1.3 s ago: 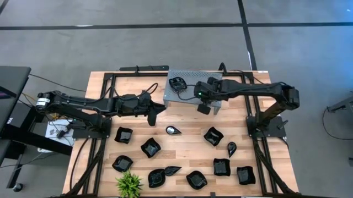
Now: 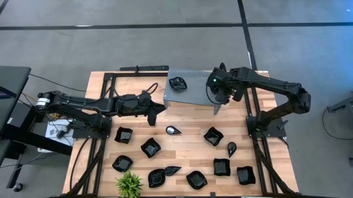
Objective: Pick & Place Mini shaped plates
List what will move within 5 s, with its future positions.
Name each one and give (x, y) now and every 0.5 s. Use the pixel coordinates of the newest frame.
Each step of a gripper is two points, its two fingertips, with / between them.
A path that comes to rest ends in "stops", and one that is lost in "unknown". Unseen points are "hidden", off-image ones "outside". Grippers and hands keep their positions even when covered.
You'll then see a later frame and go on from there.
black teardrop mini plate: (173, 130) (173, 130) (173, 130) (173, 130) (173, 130) (173, 130) (173, 130) (173, 130) (172, 130) (173, 121) (174, 120)
robot's left gripper: (165, 106)/(166, 108) (165, 106)/(166, 108) (165, 106)/(166, 108) (165, 105)/(166, 107) (165, 105)/(166, 107) (167, 114)/(168, 116) (173, 134)/(173, 138) (171, 134)/(171, 138) (170, 132)/(171, 133) (173, 124)/(173, 124) (175, 120)/(175, 120)
robot's right gripper: (219, 91)/(219, 91) (218, 91)/(218, 90) (217, 90)/(217, 90) (218, 90)/(217, 90) (216, 93)/(215, 93) (217, 103)/(217, 103) (208, 116)/(208, 115) (197, 128)/(196, 127) (197, 129)/(195, 124) (201, 118)/(201, 112) (187, 125)/(186, 120)

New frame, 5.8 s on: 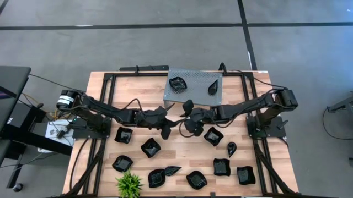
black teardrop mini plate: (178, 122) (178, 135) (178, 136) hidden hidden hidden hidden hidden hidden hidden hidden
robot's right gripper: (181, 121)/(180, 118) (180, 123)/(179, 119) (177, 146)/(175, 142) (171, 142)/(171, 138) (174, 141)/(174, 138) (187, 139)/(187, 139) (209, 124)/(209, 124) (212, 95)/(212, 95) stops

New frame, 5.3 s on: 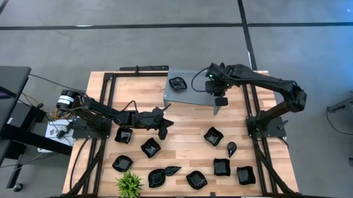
black teardrop mini plate: (172, 170) (172, 170) (172, 170) (172, 170) (172, 170) (172, 170) (172, 170) (179, 153) (185, 133) (186, 124) (186, 125)
robot's left gripper: (174, 123)/(174, 124) (175, 123)/(175, 123) (175, 123)/(175, 123) (176, 134)/(176, 134) (174, 151)/(172, 156) (177, 166)/(175, 170) (174, 166)/(173, 170) (181, 151)/(181, 151) (186, 126)/(186, 126) (186, 120)/(187, 121) (187, 120)/(187, 120)
robot's right gripper: (213, 94)/(212, 92) (219, 109)/(219, 106) (234, 139)/(235, 137) (224, 150)/(225, 148) (209, 158)/(208, 155) (213, 160)/(212, 157) (213, 158)/(212, 156) (210, 155)/(208, 152) (198, 143)/(197, 140) (191, 140)/(189, 133) (186, 137)/(184, 132)

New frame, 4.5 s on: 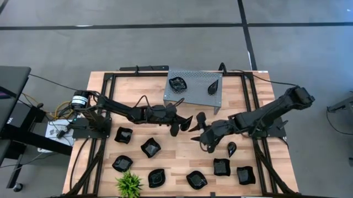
black teardrop mini plate: (186, 124) (186, 125) (186, 125) (188, 125) (194, 131) (211, 116) (211, 96) hidden hidden hidden hidden
robot's right gripper: (191, 140)/(189, 133) (186, 137)/(184, 132) (186, 130)/(186, 128) (187, 129)/(186, 129) (193, 136)/(193, 136) (211, 123)/(210, 122) (210, 102)/(210, 102) (211, 95)/(210, 93) (212, 94)/(211, 91) (215, 96)/(215, 92) (205, 97)/(205, 97)

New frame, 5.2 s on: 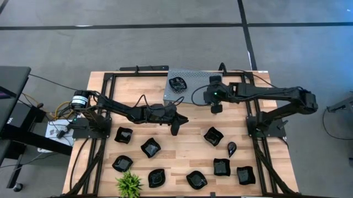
robot's right gripper: (206, 93)/(206, 93) (211, 90)/(211, 90) (217, 121)/(217, 120) (233, 141)/(234, 136) (232, 152)/(233, 148) (227, 156)/(228, 152) (245, 156)/(247, 152) (243, 155)/(244, 152) (244, 156)/(245, 153) (239, 143)/(240, 140) (236, 150)/(237, 146)

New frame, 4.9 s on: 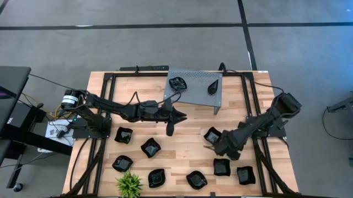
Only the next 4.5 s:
black teardrop mini plate: hidden hidden hidden hidden hidden (216, 106) (213, 91) hidden hidden (213, 87)
robot's left gripper: (187, 116)/(187, 118) (187, 120)/(187, 122) (187, 122)/(187, 125) (187, 122)/(187, 125) (187, 121)/(187, 124) (185, 118)/(185, 121) (178, 111)/(178, 114) (168, 104)/(168, 106) (167, 105)/(168, 108) (168, 110)/(168, 112)
robot's right gripper: (241, 143)/(242, 139) (233, 162)/(234, 158) (232, 163)/(233, 160) (233, 160)/(233, 159) (229, 146)/(229, 146) (214, 114)/(214, 114) (211, 93)/(211, 93) (210, 92)/(210, 92) (213, 92)/(213, 91) (210, 94)/(211, 91)

